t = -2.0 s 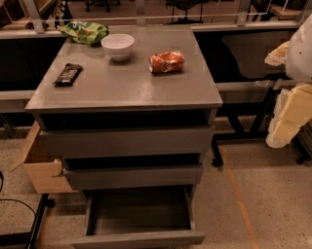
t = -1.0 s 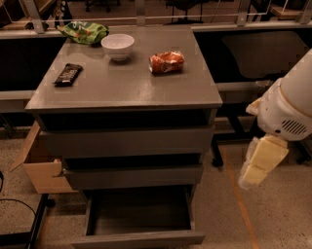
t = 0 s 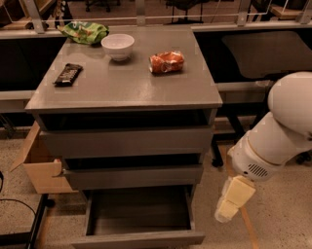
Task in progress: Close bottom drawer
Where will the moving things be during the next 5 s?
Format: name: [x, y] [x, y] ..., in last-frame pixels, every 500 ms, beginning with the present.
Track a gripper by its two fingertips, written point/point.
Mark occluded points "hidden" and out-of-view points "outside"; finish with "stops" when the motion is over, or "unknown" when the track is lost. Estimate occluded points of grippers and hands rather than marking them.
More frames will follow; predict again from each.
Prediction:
robot gripper with yellow fingers: [221, 219]/[220, 208] [200, 236]/[200, 226] [189, 243]/[188, 234] [179, 246]/[178, 240] [163, 247]/[162, 247] [158, 247]/[158, 247] stops

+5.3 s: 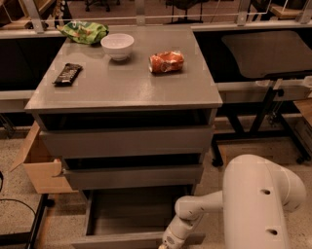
grey drawer: [139, 219] [139, 218] [139, 217] [139, 215] [138, 212] [138, 209] [137, 206] [137, 202] [136, 200] stops
robot gripper with yellow fingers: [157, 247]/[156, 247] [157, 247]/[157, 247] [157, 247]/[157, 244] [156, 246]/[157, 241] [156, 242]/[156, 238] [156, 235]/[155, 231] [154, 224]/[152, 220] [152, 214]/[150, 210] [150, 207]/[149, 204] [149, 204]/[148, 200] [149, 204]/[148, 200]

